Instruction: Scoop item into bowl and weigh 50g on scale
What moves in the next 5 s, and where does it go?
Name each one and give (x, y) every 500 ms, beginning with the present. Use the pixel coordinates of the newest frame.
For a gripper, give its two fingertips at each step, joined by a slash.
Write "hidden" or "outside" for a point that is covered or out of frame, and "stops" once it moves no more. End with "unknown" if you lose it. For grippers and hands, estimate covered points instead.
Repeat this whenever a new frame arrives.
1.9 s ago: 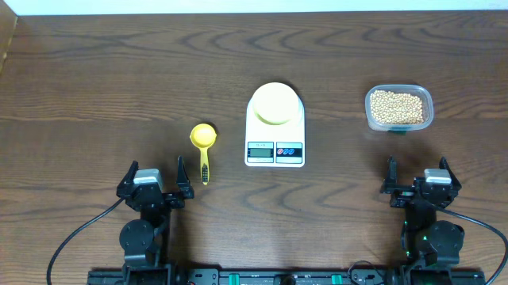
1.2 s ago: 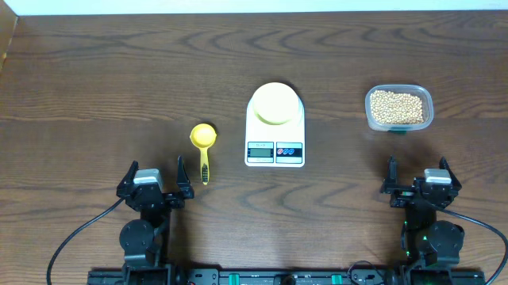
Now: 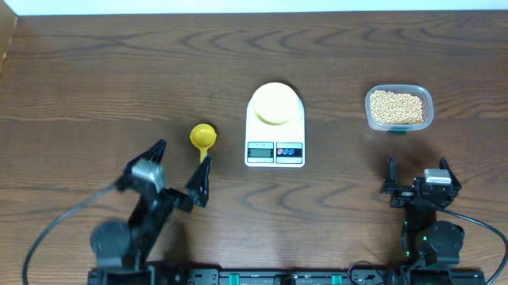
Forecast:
yellow measuring scoop: (204, 146) (204, 146) (204, 146) (204, 146) (204, 146) (205, 145) (206, 145) (206, 145) (208, 145) (208, 144) (208, 120)
robot's left gripper: (166, 140)/(208, 157) (186, 147)/(219, 148) (174, 171)/(205, 154) (188, 164)/(217, 152) (195, 160)/(217, 153) (203, 162)/(219, 158) (203, 160)/(216, 157) (207, 161)/(215, 158) (211, 161)/(216, 160) (216, 160)/(217, 160) (217, 136)/(218, 136)

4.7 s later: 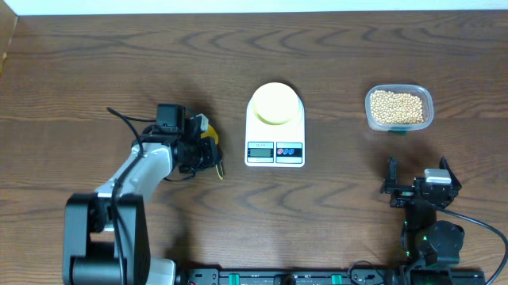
yellow measuring scoop: (209, 143) (208, 105) (204, 68) (204, 49) (206, 42) (201, 39) (196, 38) (204, 39) (226, 44) stops
robot's left gripper: (218, 157)/(219, 157) (215, 121)/(216, 120) (210, 75)/(211, 75) (218, 69)/(218, 68) (218, 61)/(218, 60) (215, 58)/(215, 58) (207, 53)/(207, 52) (212, 55)/(212, 54) (235, 62)/(236, 62) stops
robot's right gripper: (392, 157)/(439, 160) (392, 157)/(439, 160) (392, 157)/(439, 160) (388, 155)/(435, 156) (402, 146)/(448, 136) (365, 64)/(402, 44) (272, 68)/(276, 64) (232, 80)/(236, 85) (235, 78)/(237, 81) stops

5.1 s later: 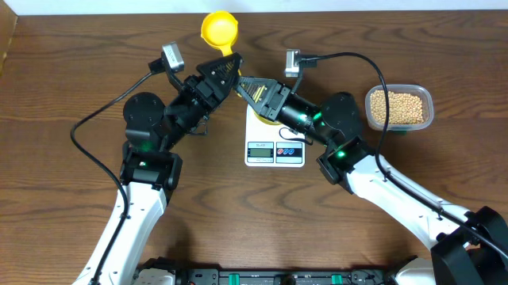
yellow measuring scoop: (224, 42) (240, 52) (230, 64) (220, 75) (211, 84) (209, 85) (208, 84) (208, 82) (208, 76) (210, 75) (213, 75)
robot's left gripper: (231, 66)/(239, 57) (203, 75)/(214, 57) (196, 81)/(207, 65) (195, 84)/(203, 71) (193, 82)/(199, 73) (194, 81)/(198, 75) (195, 80)/(198, 76) (196, 78)/(196, 77) (195, 72)/(196, 71) (203, 74)/(203, 73) (205, 75)/(205, 74)
robot's right gripper: (237, 80)/(237, 80) (252, 87)/(252, 87) (229, 116)/(229, 116) (233, 113)/(233, 113) (234, 115)/(234, 115) (231, 117)/(231, 117) (233, 114)/(233, 114) (231, 113)/(232, 111) (226, 112)/(244, 96) (237, 92)/(253, 81) (235, 96)/(248, 87)

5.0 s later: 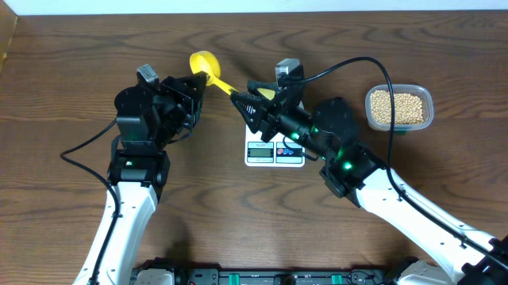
yellow measuring scoop: (213, 75) (216, 77) (218, 78) (219, 78) (219, 79) (225, 73) (263, 59) (347, 62) (411, 83) (417, 95) (423, 108)
robot's left gripper: (204, 75)/(204, 74) (208, 76)/(208, 75) (210, 77)/(210, 76) (210, 77)/(210, 76) (211, 78)/(211, 77) (210, 84)/(213, 70) (208, 89)/(216, 65) (205, 91)/(225, 79) (200, 110)/(231, 102) (186, 106)/(222, 99) (186, 106)/(222, 99)
robot's right gripper: (235, 95)/(248, 86) (236, 97)/(248, 90) (237, 99)/(243, 94) (238, 99)/(240, 97) (238, 98)/(239, 98) (240, 96)/(240, 96) (267, 74)/(267, 74) (360, 71)/(360, 71) (429, 96)/(429, 96) (434, 115)/(434, 115) (423, 117)/(423, 117)

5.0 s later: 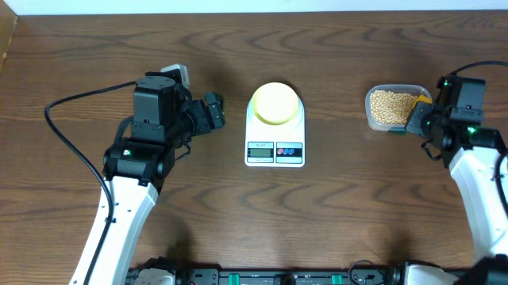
yellow measuring scoop: (423, 108) (414, 106) (406, 107) (400, 109) (399, 111) (401, 113) (413, 116) (422, 115) (420, 112) stops
robot's left gripper: (186, 106)/(222, 99) (186, 106)/(222, 99) (186, 106)/(222, 99) (186, 106)/(222, 99) (186, 106)/(222, 99) (186, 106)/(222, 99) (186, 107)/(222, 99) (188, 107)/(224, 100) (193, 123)/(230, 118) (225, 151)/(261, 154) (244, 152)/(278, 154)
robot's right gripper: (422, 117)/(422, 117) (407, 114)/(407, 114) (395, 117)/(395, 117) (396, 119)/(396, 119) (403, 124)/(403, 124) (412, 128)/(412, 128) (428, 131)/(428, 131) (437, 130)/(437, 130) (437, 128)/(437, 128) stops

